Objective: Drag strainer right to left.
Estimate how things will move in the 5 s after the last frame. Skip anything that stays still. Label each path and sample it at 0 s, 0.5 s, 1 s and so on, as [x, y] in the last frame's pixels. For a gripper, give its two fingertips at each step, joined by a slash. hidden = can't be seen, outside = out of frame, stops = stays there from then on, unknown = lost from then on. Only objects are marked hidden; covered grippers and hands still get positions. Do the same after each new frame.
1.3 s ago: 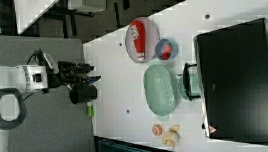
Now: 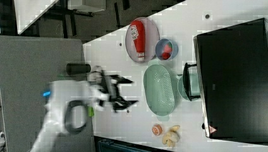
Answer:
green oval strainer: [160, 90] [159, 90] [158, 90] [157, 90] [149, 89] [140, 90] [132, 92] [124, 94] [117, 96] [111, 97] [110, 97]
black robot gripper: [133, 81]/[138, 101] [140, 82]/[144, 101] [147, 83]/[150, 101] [154, 84]/[156, 100] [144, 83]/[146, 99] [135, 84]/[137, 98] [127, 84]/[129, 98] [120, 85]/[120, 99] [114, 86]/[115, 100] [110, 88]/[110, 102] [97, 85]/[101, 100]

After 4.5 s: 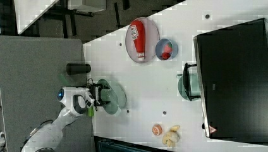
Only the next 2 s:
black robot gripper: [110, 88]/[111, 102] [97, 85]/[102, 100] [86, 81]/[95, 98] [96, 79]/[109, 101] [102, 77]/[116, 102]

